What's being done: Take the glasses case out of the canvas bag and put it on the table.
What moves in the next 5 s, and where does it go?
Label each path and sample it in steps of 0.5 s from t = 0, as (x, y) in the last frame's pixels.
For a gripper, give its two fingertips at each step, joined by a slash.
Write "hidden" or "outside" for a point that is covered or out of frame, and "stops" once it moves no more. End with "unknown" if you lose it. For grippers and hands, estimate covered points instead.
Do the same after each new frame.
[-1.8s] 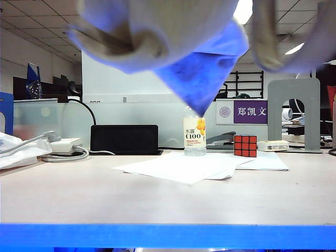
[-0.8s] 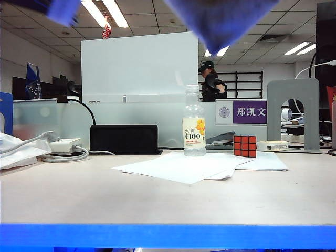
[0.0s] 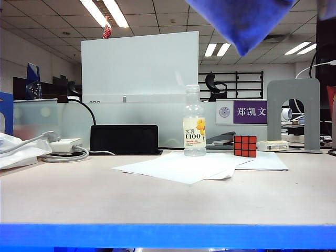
beige canvas bag: (247, 5) (232, 7) (219, 4) (296, 3) (232, 1) hidden (315, 1) (237, 5) (225, 5) (222, 4) (216, 3)

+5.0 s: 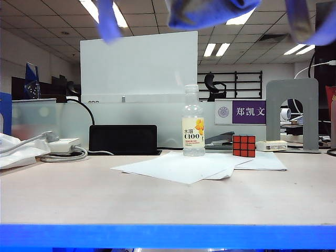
beige canvas bag: (215, 3) (290, 7) (284, 5) (280, 4) (280, 4) (285, 6) (299, 13) (249, 5) (213, 5) (179, 6) (164, 10)

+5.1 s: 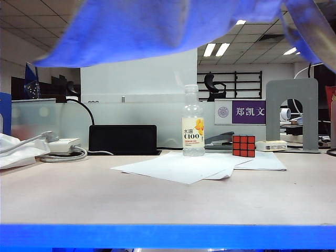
beige canvas bag: (163, 11) (140, 9) (136, 5) (136, 5) (134, 3) (134, 3) (134, 3) (134, 1) (134, 1) (132, 2) (131, 3)

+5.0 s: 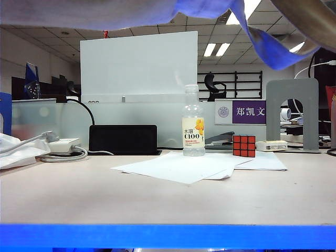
beige canvas bag: (131, 3) (131, 3) (131, 3) (134, 5) (129, 8) (134, 39) (121, 68) (110, 84) (105, 102) (92, 130) (92, 122)
left gripper: outside outside outside outside outside outside outside (9, 16)/(8, 20) (12, 23)/(10, 26) outside (17, 35)/(15, 40)

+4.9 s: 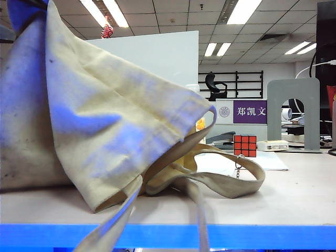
beige canvas bag: (92, 121) (90, 128) (83, 140) (79, 147) stops
blue glasses case: hidden (244, 1) (261, 20) (267, 90) (252, 124) (260, 131) (261, 149) (259, 159) (259, 166) stops
white and purple tissue pack: hidden (228, 1) (241, 20) (247, 91) (233, 124) (242, 132) (243, 148) (241, 155) (240, 159) (238, 158) (233, 159)
right gripper: outside outside (238, 17)/(265, 35) (240, 98)/(267, 107) (226, 130)/(253, 139) (235, 141)/(263, 145) (236, 159)/(265, 160) (235, 166)/(264, 165) (232, 169)/(264, 167) (230, 139)/(257, 141) (230, 140)/(240, 141)

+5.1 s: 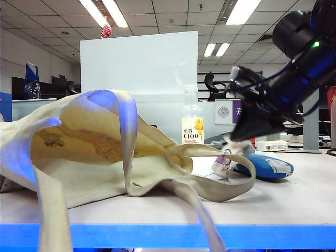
right gripper: (230, 140)/(236, 141) (186, 91)/(191, 95) (183, 57)/(193, 69) (191, 42)/(205, 63) outside outside outside outside outside outside outside

